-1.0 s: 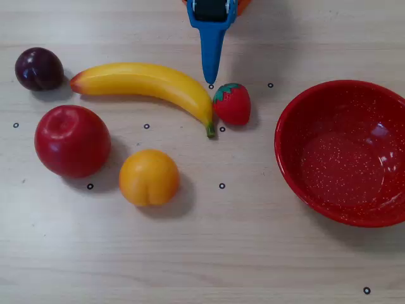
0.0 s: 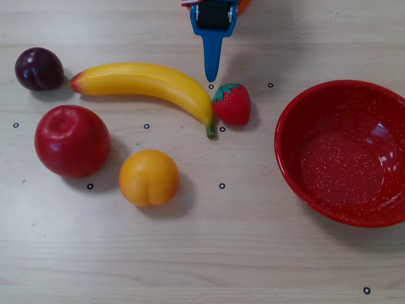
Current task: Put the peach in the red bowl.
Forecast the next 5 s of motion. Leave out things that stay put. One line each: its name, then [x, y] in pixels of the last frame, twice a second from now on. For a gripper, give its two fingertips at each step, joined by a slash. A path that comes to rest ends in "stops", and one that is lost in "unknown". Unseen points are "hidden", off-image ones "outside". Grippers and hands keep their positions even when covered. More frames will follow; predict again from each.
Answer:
blue robot gripper: [211, 80]/[211, 75] [206, 62]/[208, 59] [161, 101]/[165, 90] [150, 172]/[151, 127] [147, 227]/[147, 152] [147, 243]/[146, 158] [151, 241]/[147, 158] [154, 240]/[148, 158] [154, 241]/[149, 158] [154, 233]/[149, 158] [155, 223]/[149, 159]

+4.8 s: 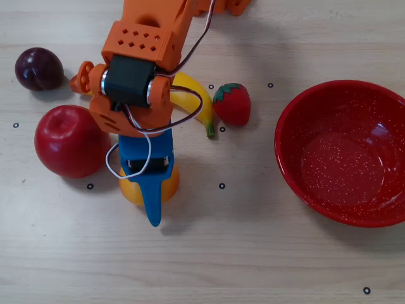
yellow-orange peach: [149, 178] [149, 181] [149, 181] [145, 124] [206, 56] [340, 8] [388, 40] [363, 110] [359, 142] [368, 150] [377, 159]
blue robot gripper: [155, 225]/[149, 158] [154, 220]/[149, 160] [154, 220]/[149, 160] [149, 167]/[149, 103] [224, 82]/[203, 42] [342, 3]/[285, 0] outside [390, 164]/[335, 117] [359, 140]/[315, 102] [307, 100]/[281, 77] [254, 61]/[248, 51]

